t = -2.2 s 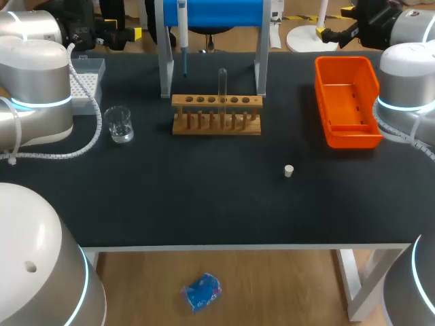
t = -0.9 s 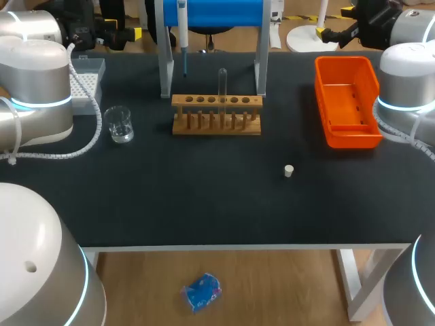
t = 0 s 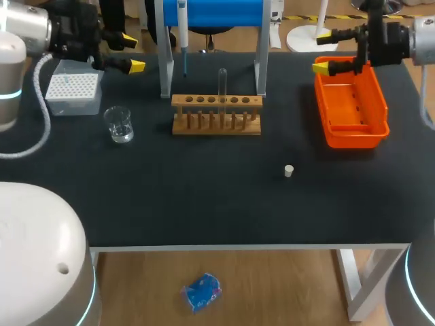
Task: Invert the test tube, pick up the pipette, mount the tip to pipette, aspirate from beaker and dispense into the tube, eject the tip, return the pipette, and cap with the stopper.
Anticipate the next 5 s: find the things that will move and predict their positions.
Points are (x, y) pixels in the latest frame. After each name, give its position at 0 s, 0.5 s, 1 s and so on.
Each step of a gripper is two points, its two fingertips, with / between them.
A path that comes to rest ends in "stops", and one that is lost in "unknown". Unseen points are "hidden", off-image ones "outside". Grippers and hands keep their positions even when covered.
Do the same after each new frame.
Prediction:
robot's left gripper: (137, 44)/(144, 64) (141, 45)/(143, 64) (148, 50)/(154, 70) (149, 52)/(156, 72) (150, 53)/(157, 74) (158, 62)/(164, 84) (167, 65)/(172, 87) stops
robot's right gripper: (311, 67)/(313, 43) (310, 69)/(306, 47) (279, 83)/(274, 60) (265, 90)/(260, 67) (258, 98)/(255, 76) (245, 97)/(242, 74) (237, 96)/(234, 74) (227, 93)/(224, 72) (216, 89)/(213, 72) (213, 86)/(211, 77) (211, 86)/(210, 80)

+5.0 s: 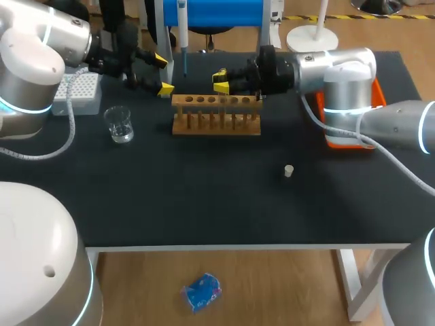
clear glass test tube: (222, 98) (222, 98) (223, 97) (224, 94) (223, 91) (223, 87) (222, 82) (223, 75) (230, 76) (232, 83) (235, 83)
robot's left gripper: (167, 65)/(173, 87) (167, 65)/(173, 87) (167, 65)/(173, 87) (167, 65)/(173, 87) (167, 65)/(173, 87) (167, 65)/(173, 87) (167, 65)/(173, 87) (167, 65)/(173, 87) (167, 65)/(173, 87) (168, 63)/(173, 86) (177, 64)/(176, 98)
robot's right gripper: (211, 86)/(210, 80) (212, 86)/(211, 81) (212, 85)/(211, 80) (213, 82)/(213, 76) (212, 79)/(211, 74) (212, 75)/(211, 70) (211, 65)/(210, 60) (211, 60)/(210, 54) (219, 56)/(218, 53) (223, 55)/(222, 54) (227, 51)/(226, 54)

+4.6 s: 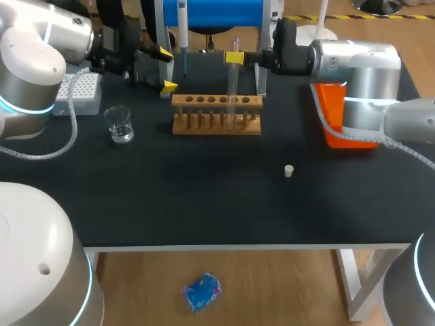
clear glass test tube: (232, 84) (236, 83) (239, 78) (241, 76) (238, 80) (231, 84) (224, 88) (220, 89) (219, 89) (218, 89) (215, 89)
robot's left gripper: (172, 60)/(176, 85) (177, 65)/(176, 99) (181, 71)/(178, 108) (181, 78)/(179, 113) (198, 92)/(197, 118) (213, 96)/(212, 122) (225, 94)/(221, 120) (229, 94)/(224, 118) (230, 99)/(228, 111) (229, 101)/(228, 107) (225, 100)/(225, 106)
robot's right gripper: (223, 56)/(222, 55) (227, 51)/(226, 54) (226, 50)/(225, 56) (226, 47)/(226, 53) (222, 57)/(222, 63) (217, 59)/(217, 66) (208, 62)/(208, 69) (204, 64)/(204, 70) (203, 66)/(203, 72) (203, 66)/(203, 72) (207, 58)/(207, 75)

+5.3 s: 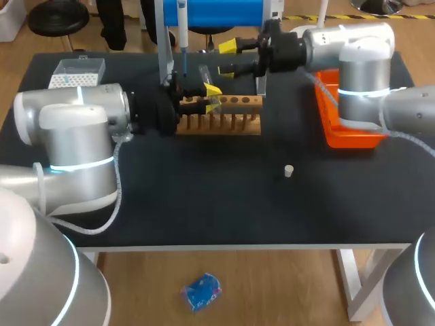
clear glass test tube: (210, 89) (205, 90) (207, 86) (209, 81) (211, 77) (217, 73) (220, 72) (220, 71) (222, 75) (223, 77) (223, 79)
robot's left gripper: (221, 94)/(220, 102) (213, 86)/(212, 95) (212, 79)/(211, 87) (216, 63)/(217, 71) (221, 61)/(221, 68) (227, 53)/(228, 59) (229, 52)/(230, 59) (228, 52)/(229, 58) (230, 55)/(231, 61) (230, 57)/(231, 63) (230, 59)/(231, 65)
robot's right gripper: (217, 50)/(216, 69) (241, 62)/(237, 64) (245, 73)/(241, 63) (267, 96)/(262, 74) (269, 101)/(262, 72) (273, 106)/(268, 79) (267, 108)/(264, 82) stops

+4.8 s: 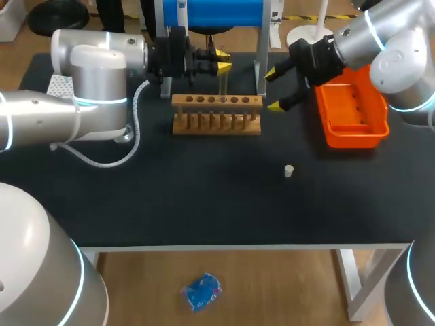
clear glass test tube: (223, 77) (223, 81) (223, 84) (223, 88) (223, 91) stops
robot's left gripper: (230, 58)/(231, 64) (230, 62)/(231, 68) (229, 68)/(230, 73) (230, 71)/(231, 76) (229, 75)/(230, 80) (229, 74)/(230, 80) (214, 62)/(220, 83) (179, 57)/(190, 77) (155, 57)/(172, 77) (138, 54)/(160, 72) (108, 61)/(130, 78)
robot's right gripper: (267, 109)/(264, 83) (267, 109)/(264, 83) (267, 109)/(264, 83) (267, 109)/(264, 83) (267, 109)/(264, 83) (267, 109)/(264, 83) (267, 109)/(264, 83) (267, 109)/(264, 83) (267, 109)/(264, 83) (265, 113)/(262, 87) (267, 134)/(263, 106)

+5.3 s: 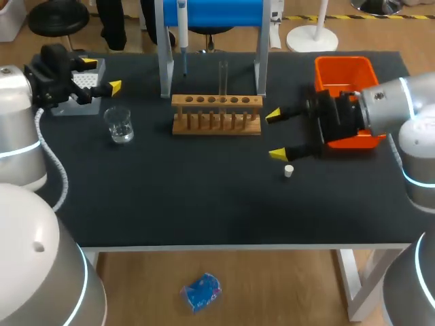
robot's left gripper: (98, 64)/(119, 82) (87, 64)/(108, 81) (61, 71)/(83, 85) (51, 74)/(74, 87) (50, 74)/(72, 88) (46, 73)/(69, 86) (50, 74)/(71, 84) (54, 73)/(71, 82) (58, 75)/(73, 82) (63, 76)/(74, 82) (64, 76)/(74, 81)
robot's right gripper: (267, 153)/(264, 123) (265, 160)/(262, 129) (262, 174)/(259, 145) (261, 179)/(257, 148) stops

